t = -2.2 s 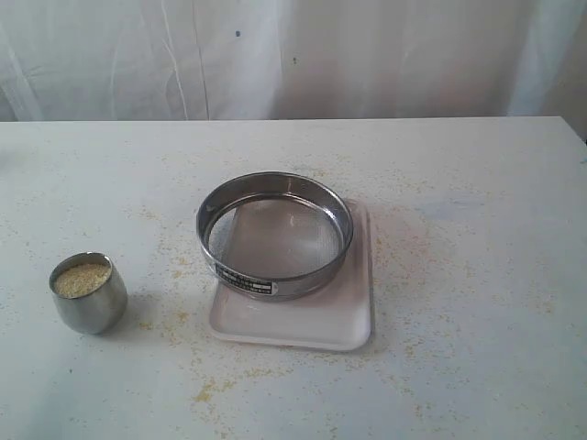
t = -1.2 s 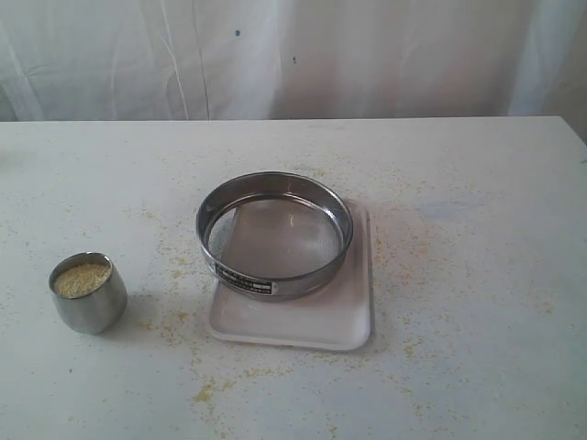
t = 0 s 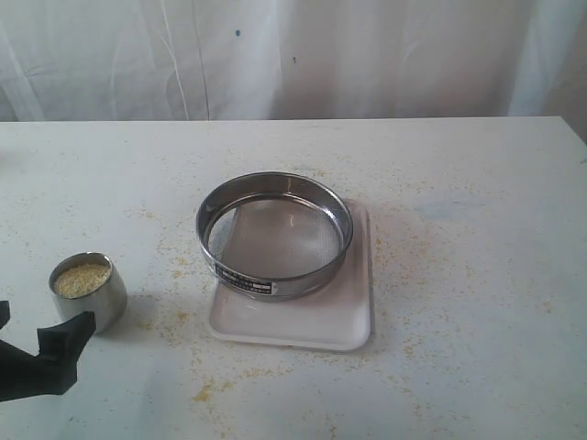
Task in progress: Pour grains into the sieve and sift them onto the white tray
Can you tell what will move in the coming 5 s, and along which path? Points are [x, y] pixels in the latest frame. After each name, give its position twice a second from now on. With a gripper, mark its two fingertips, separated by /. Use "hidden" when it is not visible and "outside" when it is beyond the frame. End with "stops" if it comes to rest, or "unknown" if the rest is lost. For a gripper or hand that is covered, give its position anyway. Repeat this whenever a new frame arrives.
steel cup: [88, 292] [88, 292] [88, 292] [88, 292] [88, 292] [88, 292] [88, 292] [91, 289] [109, 272] [136, 227] [187, 179]
yellow grains: [83, 280] [83, 280] [83, 280] [83, 280] [83, 280] [83, 280] [82, 280] [85, 277] [104, 260] [132, 217] [187, 171]
robot's left gripper: [10, 308]/[92, 310] [22, 299]/[106, 305] [53, 301]/[132, 307] [55, 290]/[133, 294] [67, 272]/[143, 274] [64, 278]/[141, 279] [64, 286]/[129, 283] [74, 284]/[138, 284] [101, 253]/[164, 258] [118, 222]/[180, 229] [183, 166]/[238, 199]

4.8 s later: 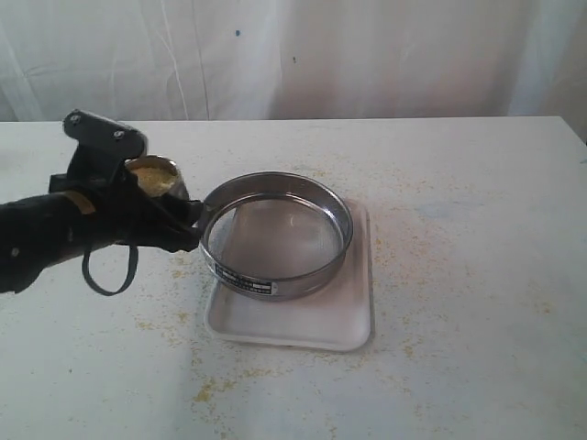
steel cup: [155, 190] [224, 172] [246, 182] [241, 178] hidden [257, 157] [262, 151] [269, 142] [274, 137] hidden hidden
yellow grains: [152, 181] [229, 165] [259, 188] [265, 211] [279, 240] [289, 251] hidden hidden hidden hidden [293, 249]
robot's left gripper: [144, 186]/[205, 204] [219, 168]/[257, 217] [235, 172]/[246, 231] [238, 159]/[235, 218] [254, 161]/[235, 218] [277, 134]/[238, 181] [308, 134]/[254, 165] [314, 127]/[254, 155] [312, 137]/[248, 163] [295, 88]/[244, 146] [137, 123]/[192, 179]

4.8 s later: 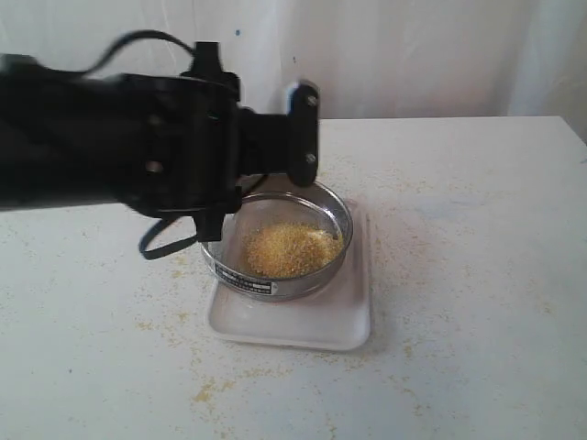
steel cup: hidden [101, 202] [74, 240] [86, 269] [91, 269] stops
robot's left gripper: [205, 99]/[223, 178] [87, 197]/[147, 224] [62, 232]/[122, 245] [75, 260]/[132, 269] [79, 256]/[135, 268] [88, 254]/[142, 273] [74, 237]/[144, 256] [16, 204]/[84, 213] [52, 206]/[56, 207] [48, 190]/[52, 191] [19, 206]/[23, 206]

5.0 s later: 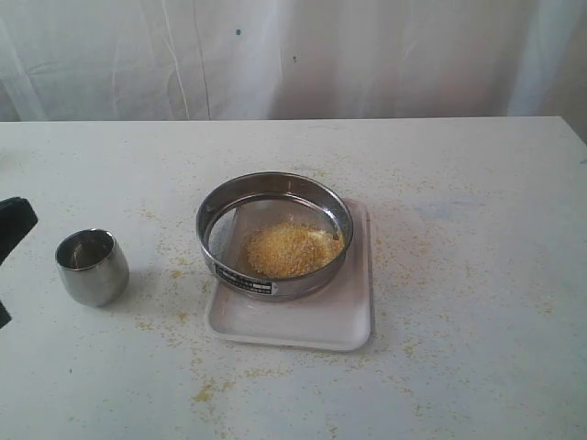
robot's left gripper: [19, 206]/[23, 206] outside outside outside outside outside outside outside outside outside outside

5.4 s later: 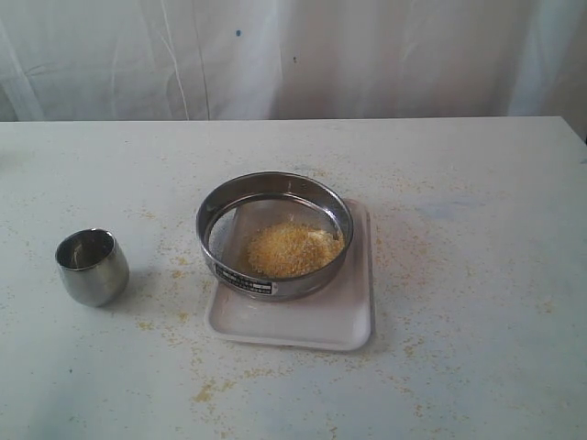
round metal sieve: [275, 236] [275, 236] [275, 236] [275, 236] [275, 236] [275, 236] [272, 238] [269, 242] [275, 227] [278, 217] [271, 222]
robot's right gripper: outside outside [469, 189]/[508, 181] [335, 161]/[381, 153] [319, 209]/[357, 202] [302, 219]/[338, 206] [315, 227]/[328, 222] [322, 213]/[324, 212] [315, 195]/[318, 195] [338, 190]/[340, 189] [327, 193]/[330, 193]

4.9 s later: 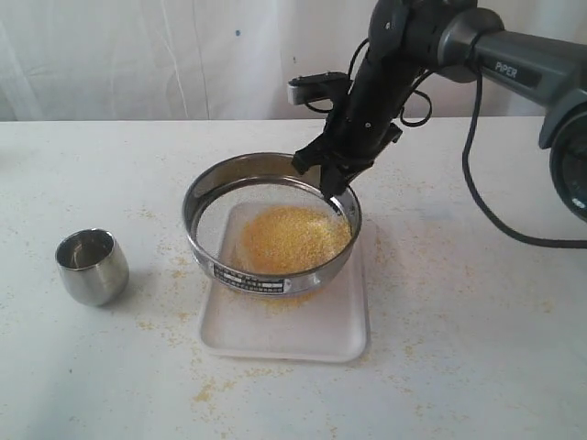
round metal sieve: [271, 224] [268, 219] [270, 236] [273, 234] [274, 230] [275, 219] [268, 207] [261, 194] [280, 210] [264, 205] [271, 200]
yellow grains: [290, 249] [283, 253] [283, 266] [285, 276] [285, 282] [285, 283] [285, 282] [283, 280] [285, 287] stops
robot's right gripper: [325, 194]/[327, 193] [326, 197]/[329, 196] [329, 203]/[332, 202] [336, 201]/[338, 200] [325, 201]/[328, 199] [338, 196]/[341, 195] [325, 183]/[327, 182] [317, 173]/[320, 172] [348, 173]/[351, 173] [331, 173]/[334, 172] [333, 182]/[335, 181]

